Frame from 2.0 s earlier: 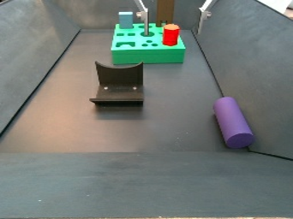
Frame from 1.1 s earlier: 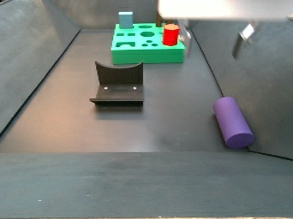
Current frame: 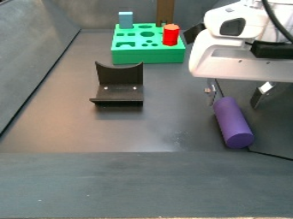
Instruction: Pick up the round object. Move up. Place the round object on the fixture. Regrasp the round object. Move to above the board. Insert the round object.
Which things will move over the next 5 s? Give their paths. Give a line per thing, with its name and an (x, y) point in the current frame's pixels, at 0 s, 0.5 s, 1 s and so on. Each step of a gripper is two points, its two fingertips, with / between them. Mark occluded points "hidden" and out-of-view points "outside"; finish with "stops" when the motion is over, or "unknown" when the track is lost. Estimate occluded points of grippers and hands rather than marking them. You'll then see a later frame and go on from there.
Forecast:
purple cylinder: (233, 123) (227, 123) (218, 124) (219, 122) (223, 117) (226, 111) (230, 104) (236, 90) (247, 69) (252, 46) (216, 31)
gripper: (211, 104)/(249, 106) (196, 116)/(233, 118) (193, 125)/(230, 125) (203, 124)/(220, 124) (206, 126)/(222, 126) (208, 119)/(225, 119) (212, 108)/(230, 108) (216, 93)/(235, 93) (223, 75)/(244, 76) (224, 51)/(246, 52) (196, 39)/(217, 40)

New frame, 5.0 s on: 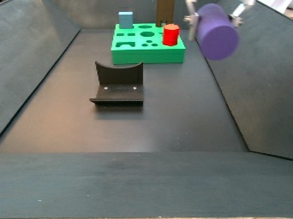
purple cylinder: (216, 31) (189, 24) (168, 19) (149, 19) (134, 19) (122, 25) (119, 45) (119, 70) (117, 76) stops
gripper: (196, 39)/(217, 40) (175, 33)/(195, 34) (156, 28)/(175, 30) (139, 23)/(157, 25) (124, 20)/(141, 21) (109, 19)/(127, 20) (110, 41)/(127, 40) (111, 69)/(126, 69) (111, 74)/(125, 74) (100, 67)/(132, 67) (95, 44)/(131, 44)

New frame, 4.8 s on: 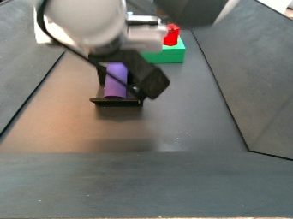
gripper: (97, 53)/(132, 54) (93, 27)/(131, 27) (96, 5)/(134, 4) (96, 8)/(134, 5) (96, 10)/(134, 6) (96, 9)/(136, 6) (96, 7)/(137, 4) (96, 7)/(137, 3) (101, 38)/(138, 34) (103, 62)/(138, 59) (104, 74)/(136, 72)

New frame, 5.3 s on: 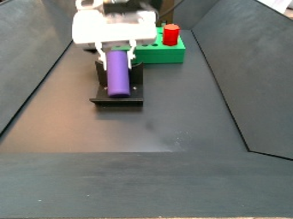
purple cylinder: (118, 74) (108, 39) (98, 11) (92, 0) hidden hidden hidden hidden hidden hidden hidden
gripper: (111, 69)/(126, 68) (102, 37)/(118, 37) (92, 3)/(110, 4) outside outside outside outside outside outside outside outside

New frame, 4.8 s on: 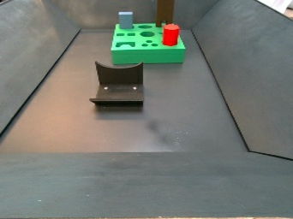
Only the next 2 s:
purple cylinder: hidden (149, 0) (149, 7) (148, 15) (146, 19)
gripper: outside outside outside (143, 10)/(153, 10) (138, 17)/(149, 17)

